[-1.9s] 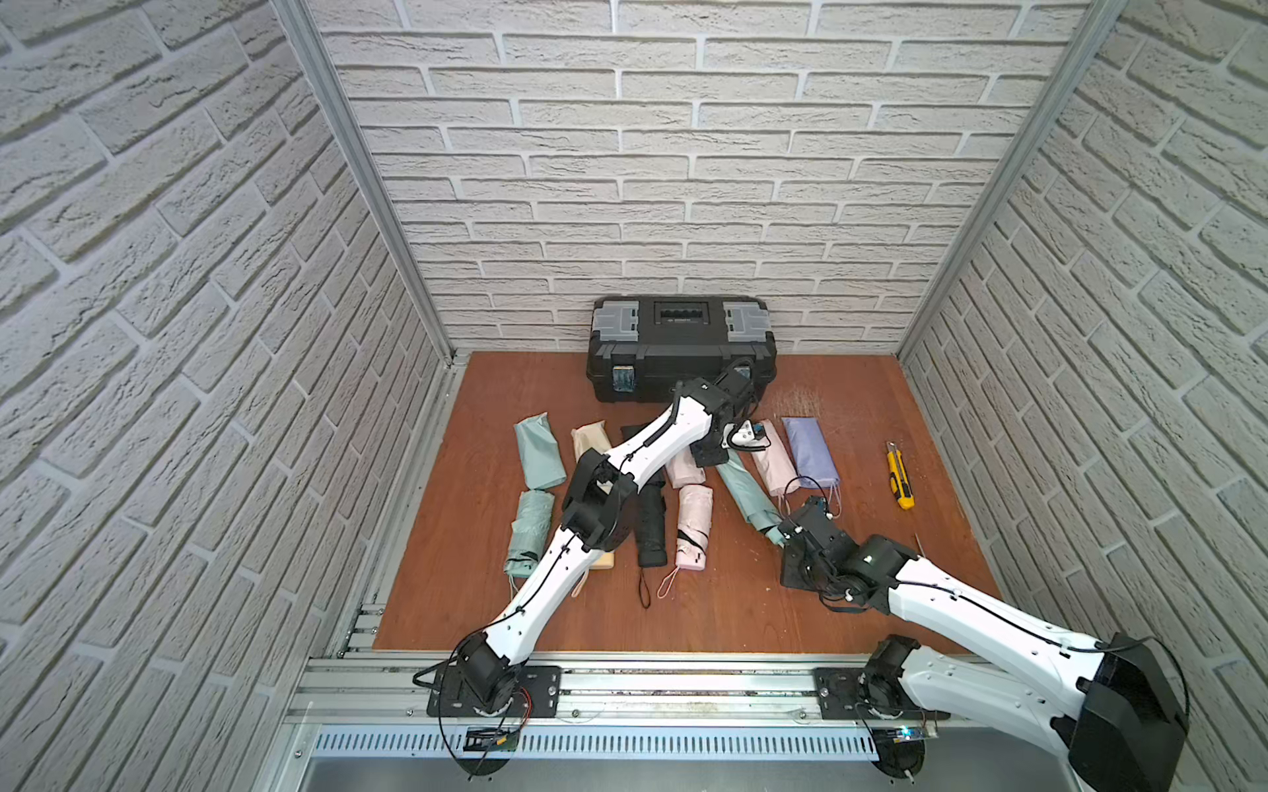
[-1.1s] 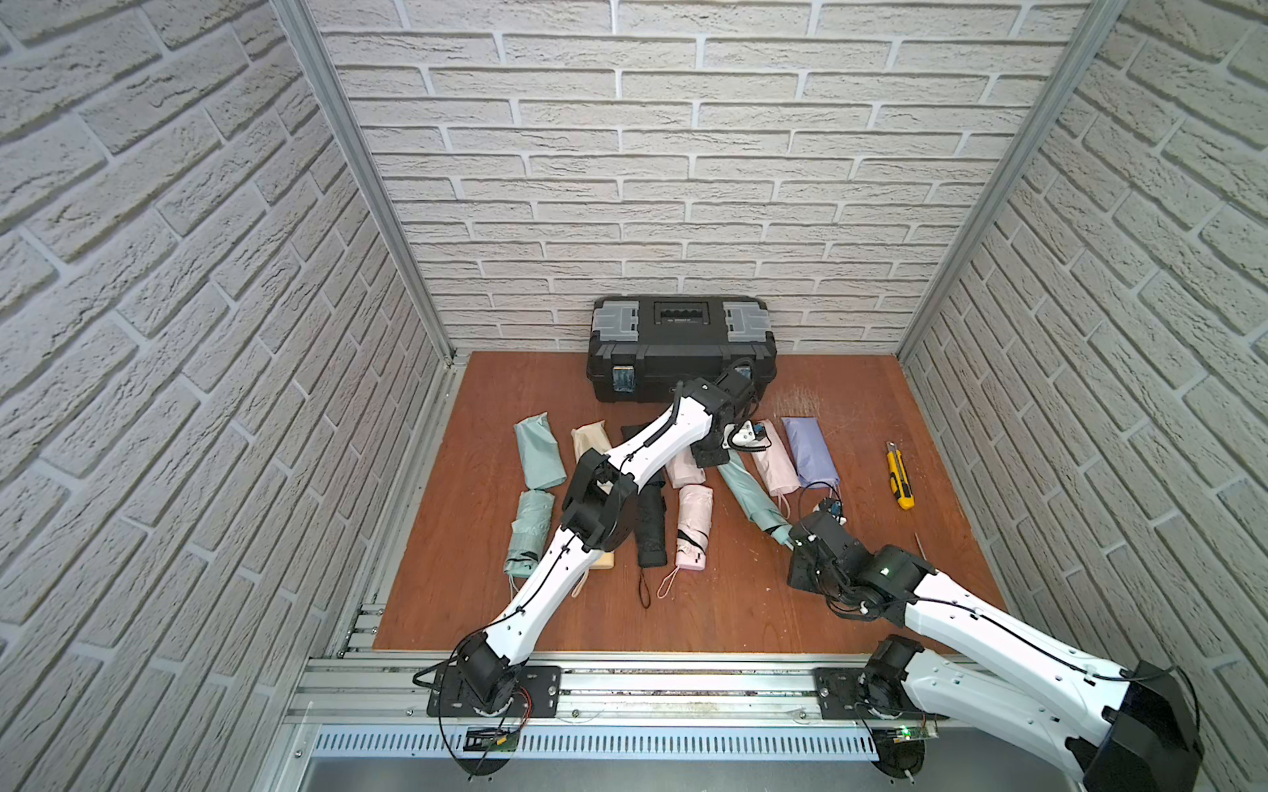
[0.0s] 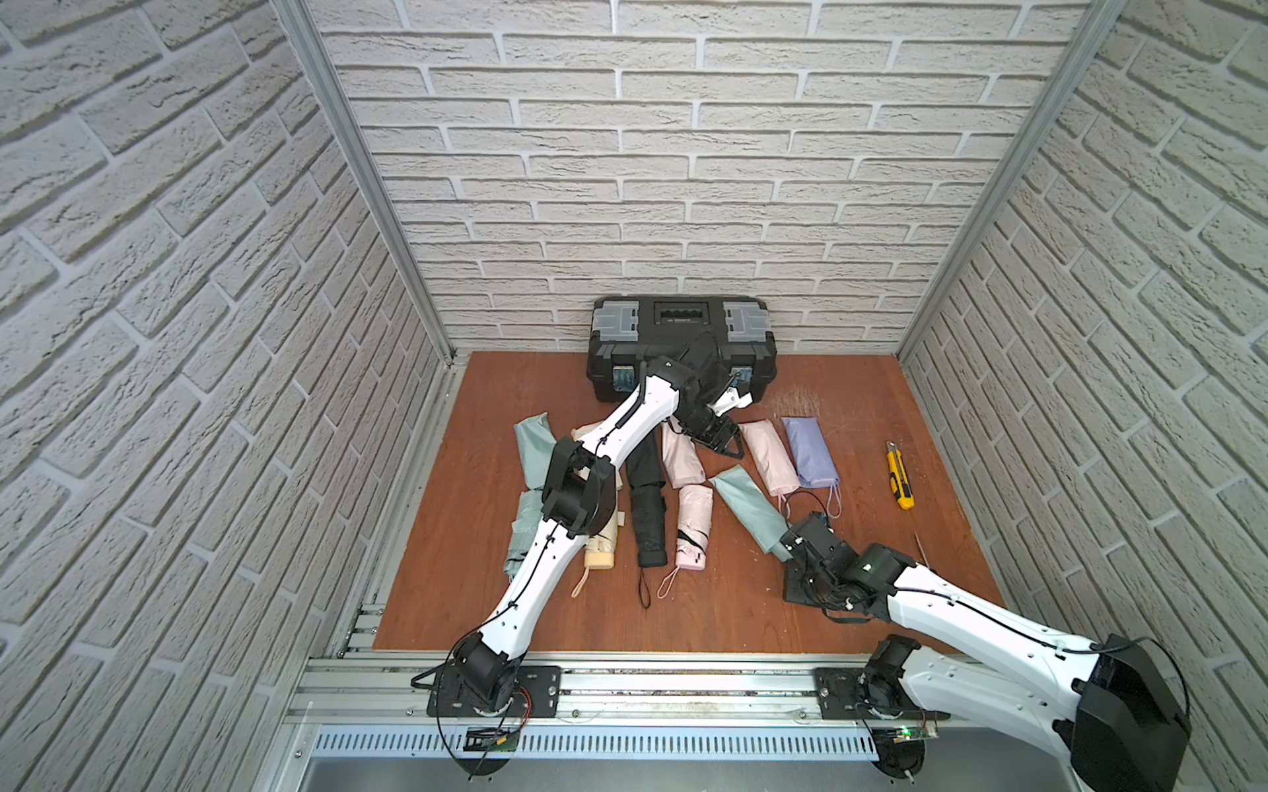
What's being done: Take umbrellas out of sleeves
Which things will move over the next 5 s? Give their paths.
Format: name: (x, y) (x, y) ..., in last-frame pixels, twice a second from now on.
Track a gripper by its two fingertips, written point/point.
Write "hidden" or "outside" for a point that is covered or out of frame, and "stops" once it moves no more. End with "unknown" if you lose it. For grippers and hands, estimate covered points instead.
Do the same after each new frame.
mint green umbrella sleeve: (751, 509) (751, 509) (749, 509) (746, 505) (731, 480) (728, 473) (727, 468) stops
mint green folded umbrella: (759, 521) (759, 521) (759, 521) (756, 519) (741, 506) (738, 501) (738, 500) (742, 506) (746, 515) stops
robot's left gripper: (730, 452)/(745, 457) (723, 465)/(740, 469) (729, 480)/(743, 484) (733, 476)/(733, 476) (730, 445)/(730, 445) (730, 432)/(730, 432) (727, 431)/(727, 431) (726, 432)/(726, 432) (725, 429)/(725, 429) (724, 421)/(724, 421) (724, 417)/(724, 417)
robot's right gripper: (795, 585)/(796, 585) (794, 585)/(794, 585) (793, 584)/(793, 584) (787, 584)/(788, 584) (753, 566)/(754, 566) (744, 562)/(744, 562) (744, 561)/(745, 561) (753, 565)/(754, 565) (763, 581)/(763, 581) stops

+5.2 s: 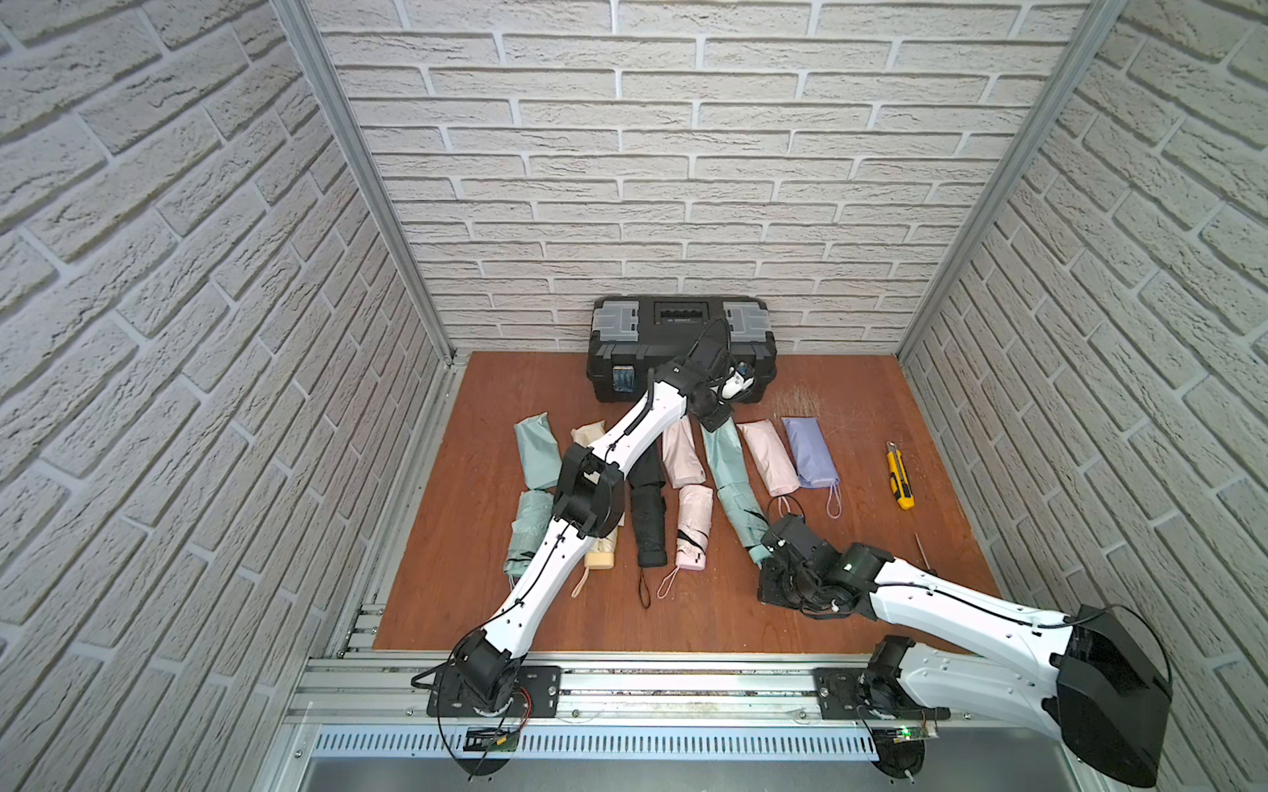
robot's left gripper: (722, 414)/(724, 417) (718, 407)/(734, 426) (727, 399)/(746, 418) (720, 415)/(739, 433) (714, 406)/(733, 423) (713, 407)/(732, 425) (714, 408)/(734, 426) (714, 409)/(734, 426) (712, 412)/(732, 429) (714, 412)/(733, 429) (748, 418)/(766, 435)
robot's right gripper: (763, 589)/(763, 589) (762, 590)/(763, 590) (761, 597)/(761, 597) (745, 597)/(745, 597) (729, 590)/(729, 590) (715, 576)/(757, 575) (782, 532)/(787, 532) (767, 534)/(769, 534) (757, 528)/(764, 528) (755, 519)/(762, 520) (780, 507)/(796, 509)

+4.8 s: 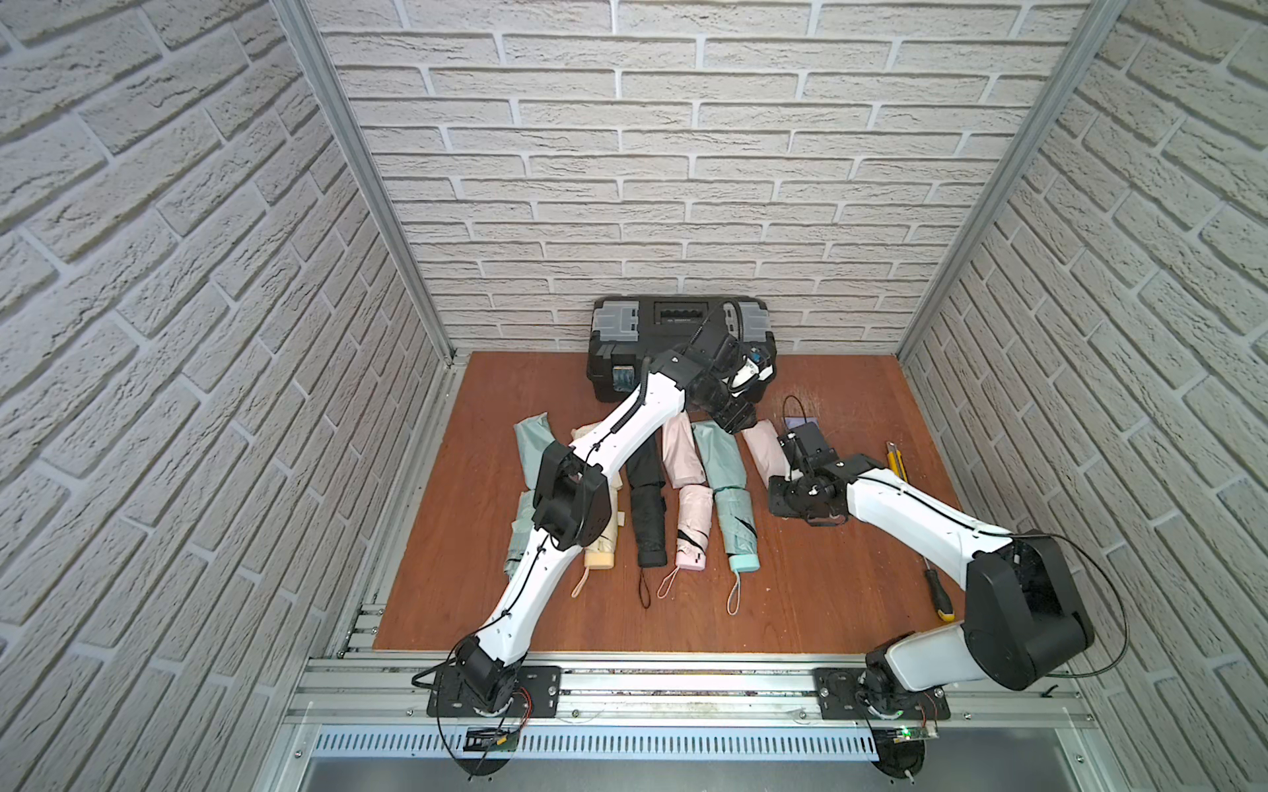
pink umbrella sleeve: (771, 457) (771, 457) (771, 457) (771, 457) (773, 467) (785, 495) (787, 505) (790, 514) stops
pink folded umbrella: (773, 461) (773, 461) (773, 461) (773, 461) (775, 471) (787, 499) (789, 509) (790, 518) stops
robot's left gripper: (739, 407)/(757, 425) (753, 421)/(773, 436) (755, 421)/(776, 433) (743, 433)/(764, 445) (744, 429)/(764, 441) (743, 438)/(761, 452) (754, 461)/(754, 486) (760, 465)/(757, 489) (766, 479)/(764, 494) stops
robot's right gripper: (773, 504)/(784, 505) (779, 507)/(797, 509) (774, 504)/(788, 506) (780, 506)/(783, 506) (789, 527)/(789, 527) (796, 554)/(796, 554) (796, 562)/(796, 562) (798, 577)/(799, 577) stops

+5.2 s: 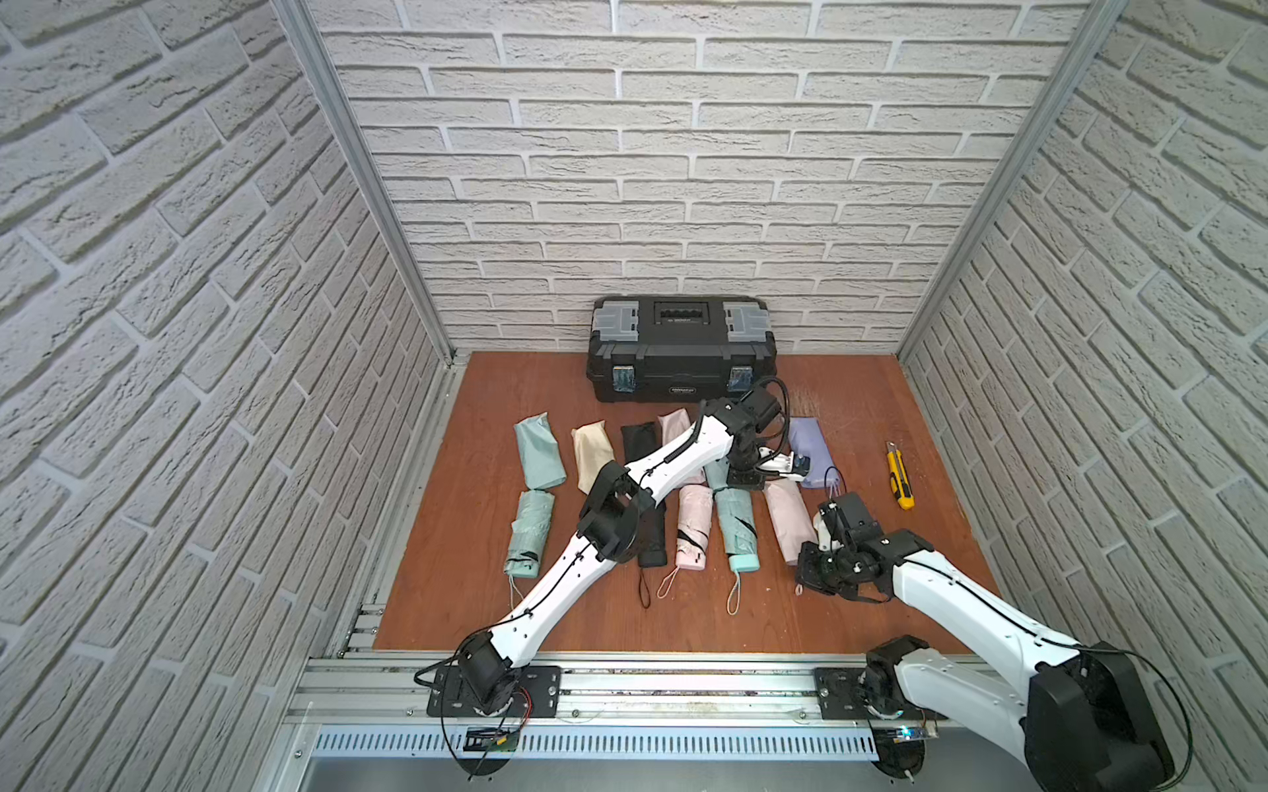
pink umbrella sleeve: (789, 515) (785, 509) (782, 504) (780, 500) (779, 497) (779, 493) (778, 488) stops
robot's left gripper: (762, 485)/(762, 485) (758, 475)/(758, 475) (752, 466)/(752, 466) (751, 464)/(751, 464) stops

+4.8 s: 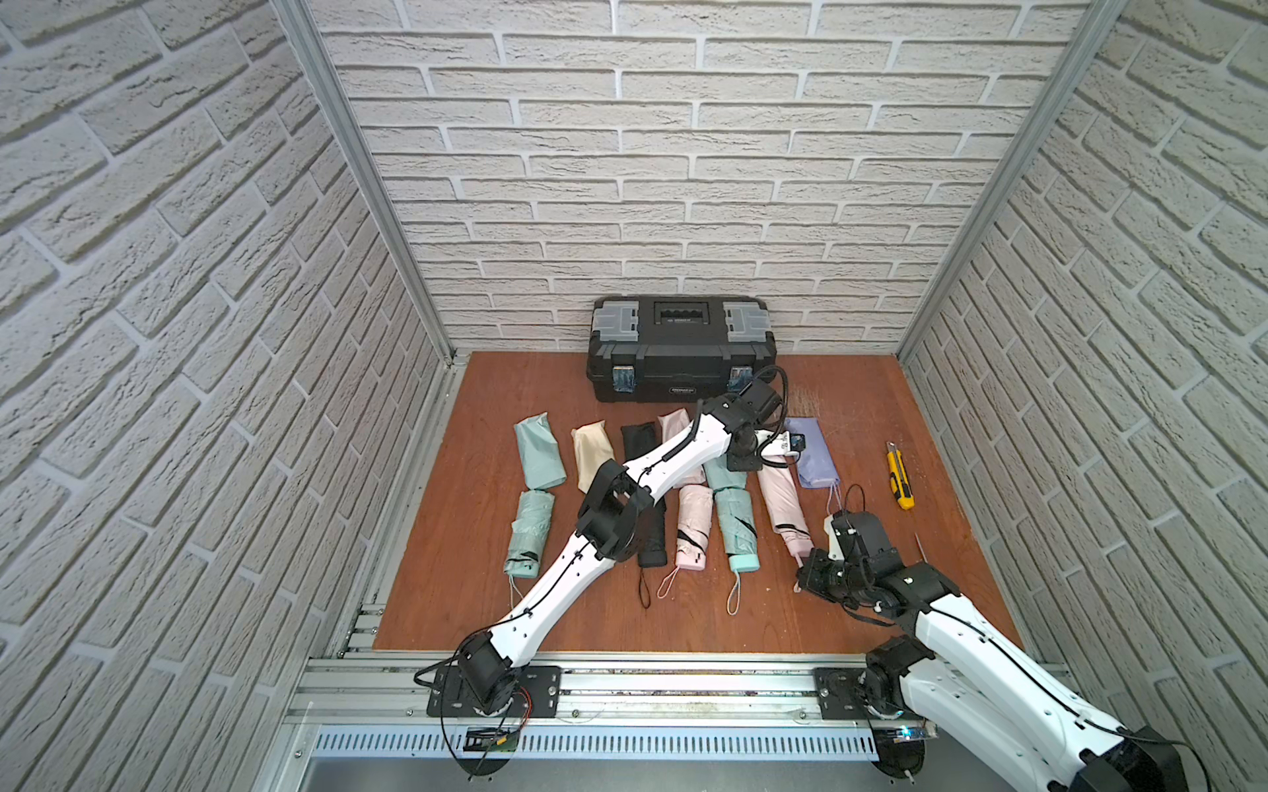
pink folded umbrella: (789, 521) (789, 521) (789, 521) (790, 520) (790, 519) (781, 506) (772, 493) (769, 488) (769, 487) (771, 489) (779, 499)
robot's left gripper: (751, 454)/(751, 454) (753, 450)/(753, 450) (752, 449)/(752, 449) (750, 447)/(750, 447) (750, 446)/(750, 446) (752, 448)/(752, 448) (744, 430)/(744, 430) stops
robot's right gripper: (798, 578)/(798, 578) (798, 578)/(798, 578) (798, 577)/(798, 577) (799, 573)/(800, 573) (805, 573)/(805, 573) (802, 573)/(804, 574) (777, 555)/(806, 562) (766, 525)/(796, 526) (761, 507)/(787, 506) (764, 509)/(785, 509) (773, 518)/(794, 520)

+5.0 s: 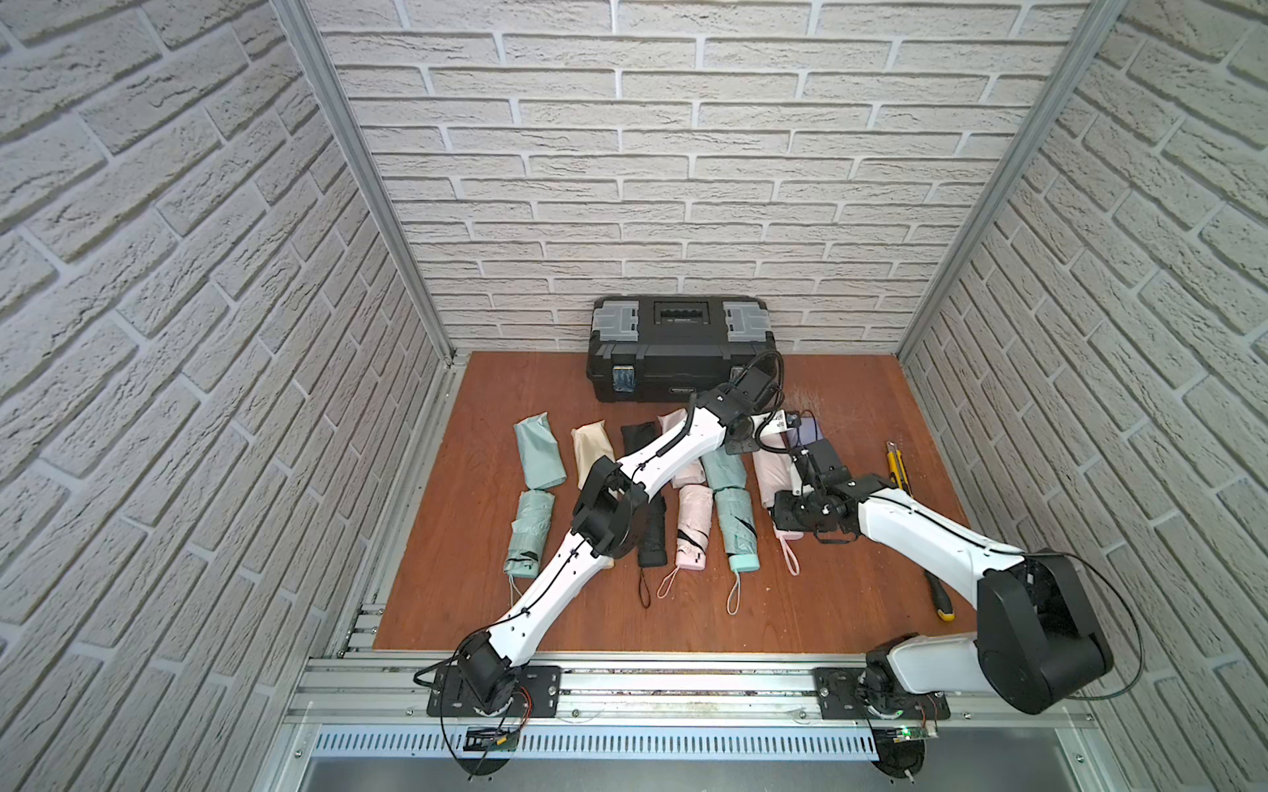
pink folded umbrella: (779, 499) (790, 533) (792, 535) (795, 540) (796, 543) (796, 543) (796, 545) (795, 551) (793, 554) (786, 541) (785, 539)
robot's left gripper: (745, 431)/(745, 431) (745, 429)/(745, 430) (752, 425)/(752, 425) (752, 408)/(752, 409) (771, 442)/(773, 447) (775, 466)/(778, 474) (759, 454)/(767, 472) (755, 439)/(763, 458) (747, 431)/(755, 450) (760, 392)/(776, 413) (666, 398)/(691, 419)
robot's right gripper: (773, 518)/(794, 520) (784, 551)/(805, 553) (784, 551)/(805, 554) (789, 557)/(811, 561) (788, 559)/(811, 562) (788, 559)/(810, 563) (787, 562)/(809, 566) (786, 573)/(808, 578) (783, 573)/(805, 579) (774, 556)/(801, 560) (770, 503)/(797, 504)

